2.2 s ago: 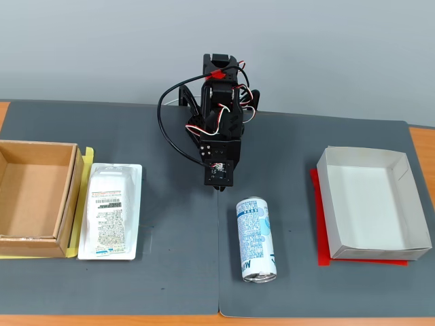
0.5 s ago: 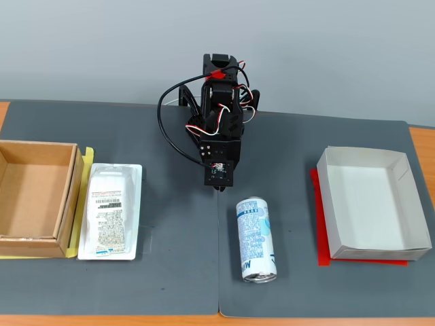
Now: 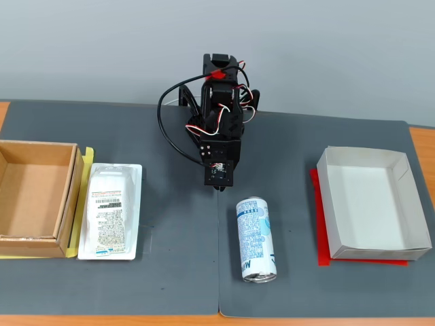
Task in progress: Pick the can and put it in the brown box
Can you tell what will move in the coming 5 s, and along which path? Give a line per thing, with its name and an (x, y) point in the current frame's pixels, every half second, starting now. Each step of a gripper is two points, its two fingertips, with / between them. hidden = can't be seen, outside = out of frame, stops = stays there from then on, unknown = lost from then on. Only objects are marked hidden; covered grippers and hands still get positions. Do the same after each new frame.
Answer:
gripper: (219, 192)/(219, 192) (219, 190)/(219, 190) (226, 186)/(226, 186) (248, 195)/(248, 195) (266, 211)/(266, 211) (276, 222)/(246, 222) (281, 235)/(246, 236) (274, 238)/(241, 237) (270, 243)/(238, 242) (269, 246)/(237, 244) (269, 247)/(253, 246)

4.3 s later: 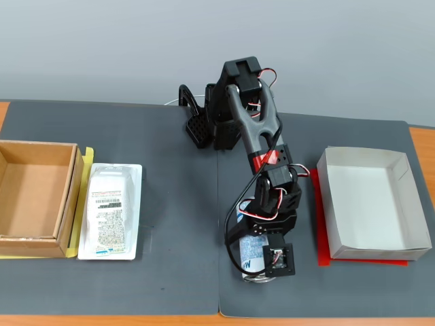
white and blue drink can: (256, 240) (256, 238) (256, 236) (207, 223) (120, 174) (59, 153) (27, 173) (18, 189) (35, 193) (49, 193) (49, 193)
gripper: (269, 245)/(237, 244) (269, 247)/(253, 247) (265, 243)/(249, 242) (216, 229)/(199, 231) (126, 185)/(107, 181) (68, 166)/(49, 160) (33, 179)/(14, 172) (32, 177)/outside (47, 180)/(44, 179) (107, 159)/(105, 157) (189, 155)/(187, 155)

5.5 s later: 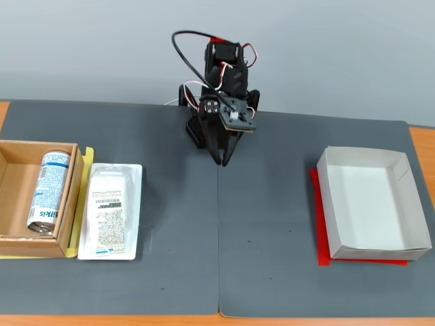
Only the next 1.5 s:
gripper: (222, 166)/(221, 166) (226, 189)/(226, 189) (223, 193)/(223, 193) (223, 191)/(223, 191)

